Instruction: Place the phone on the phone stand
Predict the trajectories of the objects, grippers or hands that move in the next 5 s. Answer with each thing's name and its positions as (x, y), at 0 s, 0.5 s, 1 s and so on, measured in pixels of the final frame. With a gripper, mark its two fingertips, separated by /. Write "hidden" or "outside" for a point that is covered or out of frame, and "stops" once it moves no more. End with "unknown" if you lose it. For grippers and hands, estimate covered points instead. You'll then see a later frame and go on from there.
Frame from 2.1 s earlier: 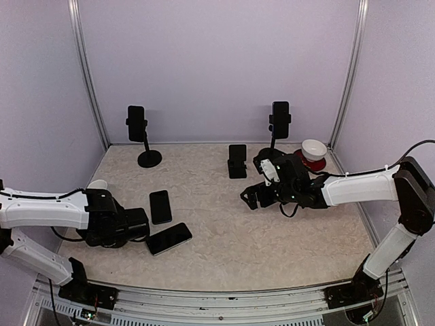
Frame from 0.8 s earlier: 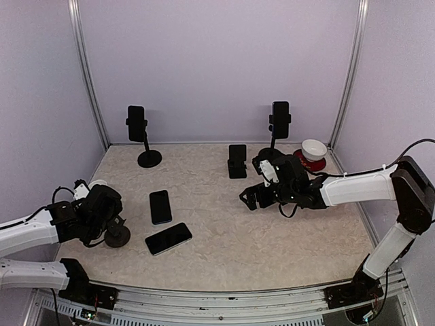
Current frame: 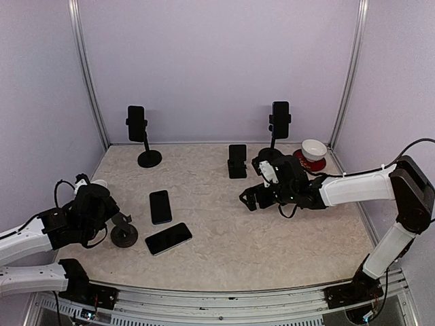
grey phone stand with round base: (122, 230) (128, 217) (143, 217) (160, 224) (180, 236) (198, 240) (204, 242) (205, 243) (207, 236) (219, 209) (222, 203)
robot's left gripper: (108, 199)/(109, 199) (116, 188)/(116, 188) (136, 186)/(136, 186) (156, 192)/(156, 192) (183, 206)/(183, 206) (202, 211)/(202, 211) (208, 209)/(208, 209) (207, 208)/(210, 211) (188, 189)/(202, 195) (176, 194)/(196, 191) (189, 196)/(212, 192)
robot's right gripper: (240, 198)/(262, 189) (237, 200)/(258, 190) (224, 212)/(238, 199) (213, 237)/(217, 215) (212, 243)/(209, 219) (211, 243)/(205, 223) (208, 242)/(206, 236) (207, 242)/(207, 242) (207, 236)/(207, 236) (219, 208)/(219, 207) (221, 203)/(221, 203)

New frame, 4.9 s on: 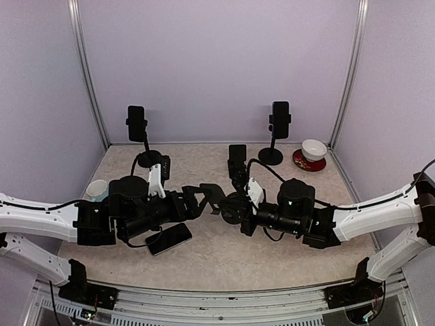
grey phone stand with round base: (222, 203) (224, 204) (224, 205) (224, 205) (221, 203) (208, 189) (194, 174) (188, 164) (193, 156) (193, 156) (192, 160)
robot's left gripper: (187, 196)/(211, 192) (194, 193)/(218, 189) (201, 194)/(224, 191) (203, 193)/(222, 191) (204, 193)/(222, 191) (191, 186)/(210, 184) (171, 160)/(190, 156) (171, 149)/(189, 147) (180, 141)/(197, 140) (182, 142)/(199, 142) (181, 146)/(197, 146)
robot's right gripper: (221, 204)/(221, 203) (220, 205)/(220, 205) (220, 207)/(220, 207) (220, 206)/(221, 206) (217, 210)/(222, 202) (207, 217)/(226, 190) (236, 186)/(264, 172) (271, 176)/(298, 175) (277, 174)/(303, 175) stops

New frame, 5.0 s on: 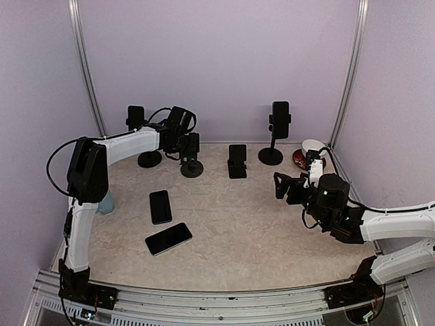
robot's left gripper: (181, 146)/(197, 146) (181, 147)/(197, 145) (178, 147)/(200, 145) (179, 155)/(201, 151) (177, 154)/(197, 150) (180, 161)/(199, 157) (184, 166)/(202, 162) (182, 163)/(202, 160) (168, 169)/(192, 165) (158, 191)/(184, 184) (153, 204)/(178, 197)
robot's right gripper: (276, 174)/(301, 175) (274, 175)/(300, 175) (273, 176)/(299, 176) (273, 176)/(298, 176) (272, 178)/(297, 177) (270, 181)/(296, 180) (269, 182)/(295, 181) (269, 181)/(294, 180) (265, 182)/(290, 180) (263, 183)/(288, 181) (262, 184)/(287, 182)

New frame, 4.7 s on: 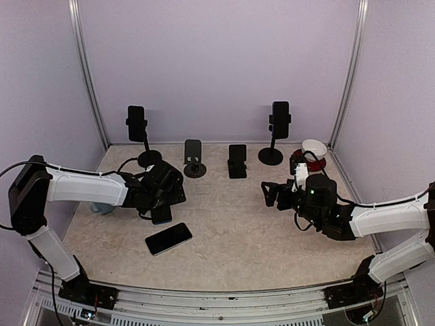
black smartphone: (160, 207) (160, 207) (160, 207) (161, 207) (162, 206) (163, 206) (168, 205) (177, 201) (192, 200) (205, 207) (212, 217)
robot's left gripper: (154, 199)/(180, 191) (151, 208)/(177, 201) (148, 214)/(173, 208) (148, 212)/(172, 206) (150, 209)/(172, 204) (153, 207)/(171, 204) (155, 202)/(174, 200) (166, 196)/(187, 197) (177, 199)/(198, 204) (190, 205)/(213, 212) (200, 217)/(223, 227)
robot's right gripper: (263, 183)/(288, 181) (262, 184)/(287, 182) (261, 186)/(286, 183) (261, 186)/(286, 184) (261, 186)/(286, 184) (261, 186)/(286, 184) (258, 188)/(283, 185) (248, 194)/(269, 187) (230, 205)/(244, 193) (224, 211)/(232, 201) (221, 212)/(227, 205)

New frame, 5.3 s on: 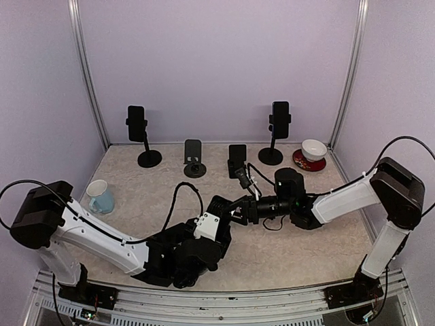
black smartphone: (216, 220) (216, 221) (217, 222) (221, 219) (225, 215) (225, 219) (225, 224) (224, 229) (223, 230) (216, 220) (211, 213)
robot's left gripper: (204, 218)/(228, 228) (204, 219)/(227, 229) (201, 217)/(230, 230) (200, 216)/(232, 230) (184, 210)/(211, 222) (189, 215)/(207, 230) (203, 233)/(213, 247) (210, 239)/(214, 247) (212, 245)/(213, 246) (205, 233)/(206, 235) (201, 229)/(202, 231)
robot's right gripper: (221, 213)/(224, 210) (220, 215)/(220, 215) (221, 214)/(221, 215) (226, 212)/(226, 212) (232, 207)/(232, 206) (234, 209)/(234, 208) (233, 221)/(231, 220) (231, 224)/(229, 222) (229, 224)/(228, 223) (225, 223)/(221, 212) (222, 207)/(230, 194)

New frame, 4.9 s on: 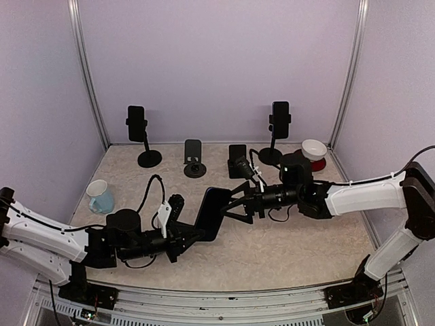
black smartphone: (212, 214) (207, 212) (208, 213) (210, 214) (213, 216) (213, 217) (212, 217) (212, 218) (214, 216) (226, 191) (243, 167)
robot's left gripper: (202, 230)/(203, 231) (197, 228)/(198, 229) (197, 226)/(198, 227) (200, 232)/(202, 233) (205, 234)/(206, 235) (203, 233)/(205, 234) (203, 232)/(204, 233) (204, 232)/(206, 233) (189, 219)/(214, 239) (175, 233)/(199, 249) (177, 214)/(203, 227)
robot's right gripper: (221, 212)/(225, 199) (230, 194)/(244, 186) (233, 179)/(248, 176) (213, 187)/(231, 182) (206, 197)/(227, 191) (204, 199)/(224, 195) (204, 203)/(223, 200) (206, 203)/(222, 199) (207, 205)/(224, 200) (222, 175)/(240, 172) (239, 153)/(257, 150)

